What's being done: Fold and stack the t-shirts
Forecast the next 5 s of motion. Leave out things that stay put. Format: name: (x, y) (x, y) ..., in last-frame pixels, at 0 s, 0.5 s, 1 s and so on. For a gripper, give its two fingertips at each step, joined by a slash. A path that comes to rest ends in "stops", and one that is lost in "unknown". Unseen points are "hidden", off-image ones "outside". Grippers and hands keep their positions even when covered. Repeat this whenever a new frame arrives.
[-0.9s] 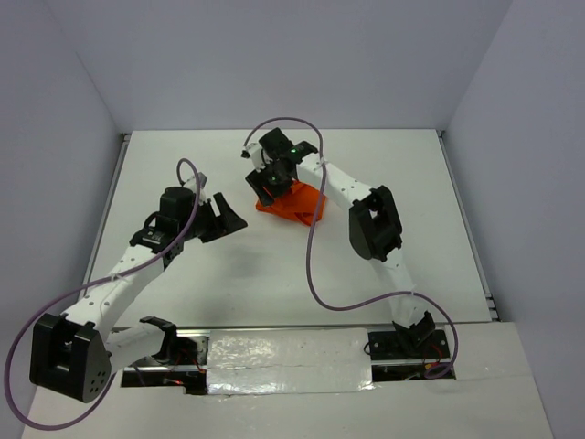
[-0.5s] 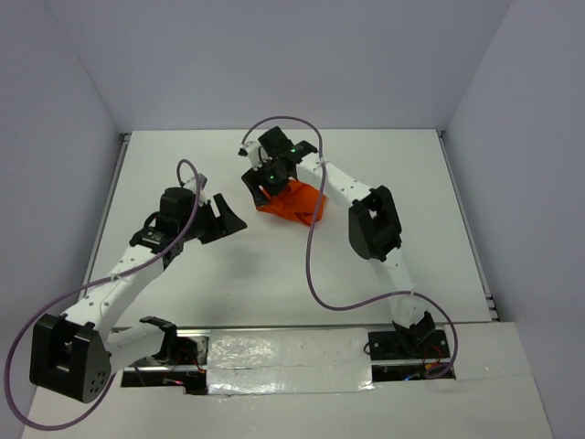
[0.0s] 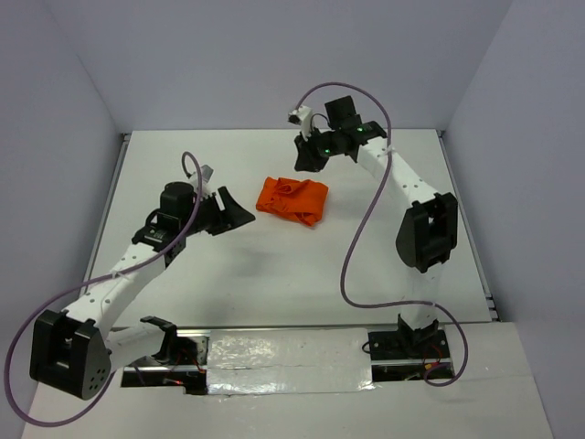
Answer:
robot's left gripper: (240, 221)/(254, 216) (241, 220)/(255, 215) (240, 223)/(253, 217) (238, 225)/(252, 219) (238, 225)/(253, 219) (238, 225)/(252, 220) (237, 226)/(252, 221) (237, 226)/(251, 221) (262, 224)/(275, 220) (290, 212)/(303, 209) (284, 218)/(297, 216)
robot's right gripper: (294, 170)/(294, 169) (294, 190)/(294, 190) (289, 191)/(289, 191) (280, 186)/(280, 185) (284, 187)/(285, 186) (271, 194)/(272, 193) (269, 207)/(270, 206) (264, 219)/(265, 218) (267, 182)/(268, 181) (278, 178)/(279, 178) (279, 185)/(280, 184)

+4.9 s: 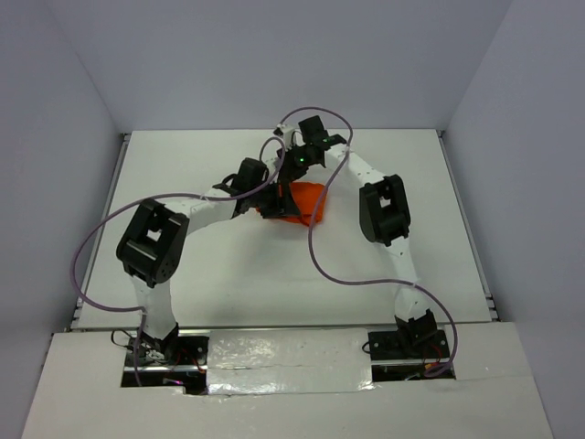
robot's left gripper: (287, 216)/(300, 213) (276, 217)/(289, 214) (266, 204)/(279, 203) (245, 224)/(261, 221) (237, 232)/(253, 228) (236, 231)/(253, 227) (228, 215)/(249, 209) (223, 202)/(244, 198) stops
robot's right gripper: (278, 183)/(279, 182) (280, 184)/(283, 183) (297, 154)/(301, 151) (307, 201)/(308, 200) (306, 213)/(307, 212) (304, 208)/(305, 208) (318, 173)/(333, 156) (364, 177)/(392, 159) (371, 193)/(401, 179) (373, 192)/(404, 182) (374, 193)/(406, 184)

